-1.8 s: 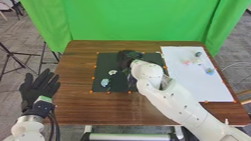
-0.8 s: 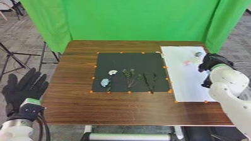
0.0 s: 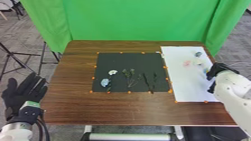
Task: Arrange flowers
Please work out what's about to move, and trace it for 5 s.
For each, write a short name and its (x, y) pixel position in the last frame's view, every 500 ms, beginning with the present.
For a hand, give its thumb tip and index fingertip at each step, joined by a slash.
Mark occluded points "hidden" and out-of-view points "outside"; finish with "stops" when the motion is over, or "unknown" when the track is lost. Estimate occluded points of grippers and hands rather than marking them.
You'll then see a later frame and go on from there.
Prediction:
light blue flower with yellow centre: (208, 71) (204, 71) hidden hidden hidden (145, 58) (126, 61) (127, 64) (130, 67) (130, 69) (129, 70)
left hand: (12, 79)/(34, 73) (12, 79)/(33, 74) (12, 79)/(34, 73) (12, 78)/(34, 73) (12, 78)/(34, 72) (13, 77)/(36, 72) (15, 77)/(38, 72) stops
right hand: (209, 79)/(207, 74) (205, 76)/(204, 72) (203, 75)/(202, 72) (200, 75)/(199, 72) (182, 69)/(182, 66) (146, 60)/(145, 56) (127, 63)/(126, 59) (127, 67)/(125, 63) (130, 69)/(129, 65) (131, 71)/(130, 66) (142, 69)/(140, 64)

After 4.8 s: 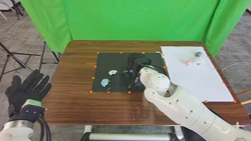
pink flower: (187, 63) hidden hidden hidden hidden (181, 62) (156, 64) (145, 67) (140, 71) (138, 72) (138, 72)
left hand: (16, 76)/(37, 70) (14, 78)/(36, 72) (11, 79)/(34, 73) (13, 81)/(35, 75) (12, 82)/(34, 77) (12, 83)/(34, 77) (16, 80)/(37, 75) (19, 78)/(40, 73) (23, 75)/(42, 71) (23, 74)/(41, 70) (21, 75)/(40, 69)
right hand: (131, 71)/(129, 65) (158, 67)/(157, 63) (185, 64)/(186, 60) (186, 70)/(185, 66) (183, 70)/(183, 66) (181, 66)/(181, 62) (158, 67)/(158, 62) (148, 69)/(148, 65) (143, 72)/(142, 68) (147, 69)/(147, 61) (180, 64)/(180, 58)

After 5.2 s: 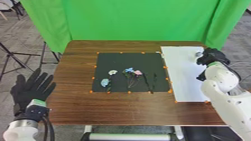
large white flower: (198, 61) (197, 62) (196, 62) (195, 63) (173, 64) (154, 65) (152, 70) (152, 72) stops
left hand: (20, 75)/(39, 69) (22, 75)/(42, 69) (25, 75)/(44, 69) (27, 75)/(47, 69) (26, 75)/(46, 68) (25, 75)/(46, 68) (23, 75)/(43, 70) (22, 75)/(40, 70) (22, 75)/(40, 70) (23, 76)/(41, 71) (24, 76)/(43, 70)
right hand: (198, 63)/(199, 59) (196, 64)/(197, 60) (194, 65)/(195, 61) (192, 66)/(193, 63) (173, 66)/(174, 62) (158, 68)/(157, 63) (155, 72)/(154, 67) (155, 74)/(153, 67) (161, 71)/(160, 61) (179, 60)/(182, 52) (192, 57)/(186, 52)

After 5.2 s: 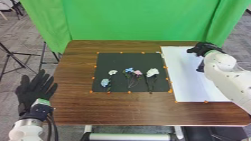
dark grey-blue flower: (198, 54) (198, 56) (199, 60) (198, 63) (198, 64) (183, 71) (169, 76) (164, 79) (160, 81) stops
left hand: (25, 76)/(43, 70) (26, 74)/(45, 69) (27, 73)/(45, 68) (27, 74)/(45, 68) (27, 75)/(45, 69) (26, 74)/(45, 69) (26, 74)/(45, 68) (26, 74)/(44, 69) (27, 75)/(44, 69) (25, 71)/(43, 65) (23, 67)/(42, 61)
right hand: (197, 55)/(187, 51) (200, 57)/(188, 53) (201, 62)/(193, 60) (200, 65)/(196, 63) (200, 66)/(198, 63) (185, 72)/(183, 69) (171, 77)/(169, 74) (168, 78)/(164, 75) (164, 80)/(159, 76) (172, 66)/(170, 55) (178, 55)/(180, 40)

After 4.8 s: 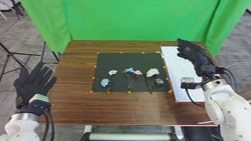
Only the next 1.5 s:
right hand: (178, 55)/(178, 40) (178, 56)/(181, 41) (177, 57)/(184, 41) (177, 58)/(186, 42)

